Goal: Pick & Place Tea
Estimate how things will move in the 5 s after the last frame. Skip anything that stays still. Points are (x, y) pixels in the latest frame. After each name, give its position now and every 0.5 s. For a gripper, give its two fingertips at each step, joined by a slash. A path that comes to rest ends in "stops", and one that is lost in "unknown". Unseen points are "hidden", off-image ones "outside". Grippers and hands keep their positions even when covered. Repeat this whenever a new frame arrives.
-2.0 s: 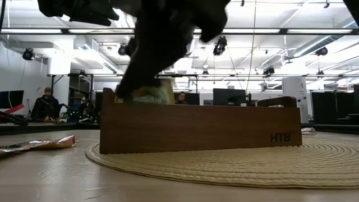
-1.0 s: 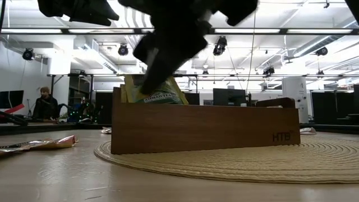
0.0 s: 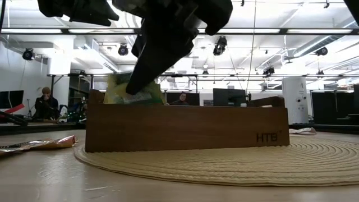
yellow lemon tea packet: (135, 102) (142, 100) (148, 99) (151, 98) (153, 99) (157, 99) (155, 99) (145, 99) (135, 100) (130, 100) (130, 100)
robot's right gripper: (130, 90)/(130, 90) (150, 93)/(150, 93) (165, 90)/(165, 90) (143, 91)/(143, 91) (139, 87)/(139, 87) (172, 76)/(172, 76) (185, 90)/(185, 90) (165, 84)/(165, 84) (167, 89)/(167, 89) (153, 73)/(153, 73) (181, 79)/(181, 79)

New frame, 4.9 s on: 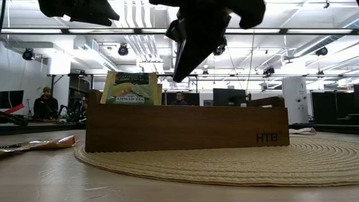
yellow lemon tea packet: (130, 100) (130, 100) (136, 100) (145, 99) (153, 99) (160, 99) (165, 100) (165, 100) (165, 100) (164, 100) (139, 101)
robot's left gripper: (110, 21)/(118, 16) (109, 25)/(116, 22) (111, 34)/(116, 30) (118, 19)/(116, 10) (118, 18)/(116, 10) (118, 18)/(116, 10) (118, 16)/(117, 7) stops
robot's right gripper: (177, 80)/(177, 80) (212, 63)/(212, 63) (230, 100)/(230, 100) (228, 113)/(228, 113) (227, 119)/(227, 119) (228, 120)/(228, 120) (214, 96)/(214, 96) (211, 95)/(208, 96) (199, 108)/(194, 108) (196, 115)/(194, 114) (195, 114)/(195, 114)

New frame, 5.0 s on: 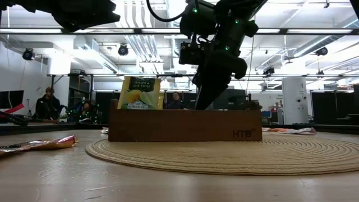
robot's left gripper: (118, 15)/(117, 5) (118, 15)/(117, 5) (116, 15)/(114, 6) (110, 16)/(110, 8) (110, 19)/(111, 11) (110, 20)/(111, 12) (110, 20)/(111, 11) (110, 21)/(111, 12) (110, 21)/(111, 11) (112, 15)/(113, 3) outside
robot's right gripper: (195, 114)/(195, 114) (193, 110)/(192, 110) (195, 90)/(194, 91) (207, 68)/(207, 68) (235, 24)/(234, 24) outside (294, 0)/(293, 1) (288, 15)/(287, 15) (290, 25)/(289, 25) (279, 53)/(279, 53) (276, 57)/(276, 57)

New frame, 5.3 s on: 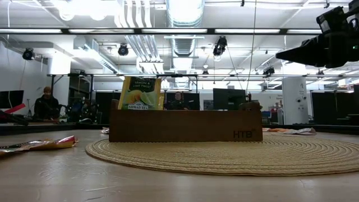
orange tea packet: (3, 150) (3, 150) (3, 150) (3, 150) (3, 150) (28, 111) (60, 61) (107, 39) (178, 59) (191, 73) (189, 85)
robot's left gripper: outside outside outside (2, 54)/outside outside outside (12, 118)/(11, 118) (138, 18)/(138, 18) (192, 54)/(192, 54) (197, 79)/(197, 79) (194, 83)/(195, 83)

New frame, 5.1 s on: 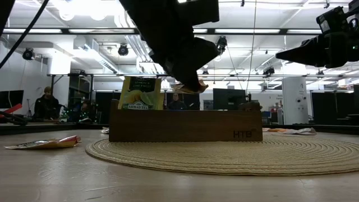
orange tea packet: (189, 88) (184, 100) (183, 107) (184, 117) stops
orange tea packet: (44, 144) (44, 144) (44, 144) (44, 144) (44, 144) (44, 144) (43, 144) (43, 144) (44, 143) (64, 126) (143, 60)
robot's left gripper: (192, 84)/(193, 85) (185, 95)/(187, 96) (184, 93)/(189, 99) (195, 66)/(204, 70) (183, 42)/(191, 45) (139, 53)/(151, 52) (101, 84)/(114, 86) (70, 128)/(85, 131) (61, 140)/(72, 143) (65, 132)/(65, 132) outside

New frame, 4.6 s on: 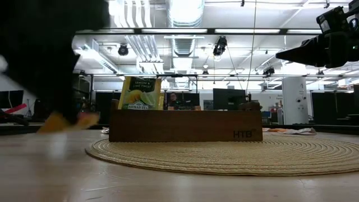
orange tea packet: (68, 122) (162, 55) (196, 65) (191, 97) (188, 106) (186, 110) (184, 113) stops
robot's left gripper: (80, 115)/(80, 115) outside (190, 74)/(190, 74) (189, 92)/(189, 92) (186, 104)/(186, 104) (185, 99)/(187, 104) (184, 92)/(190, 103) (179, 55)/(190, 62) (145, 37)/(156, 43) (118, 42)/(128, 45) (112, 79)/(120, 75)

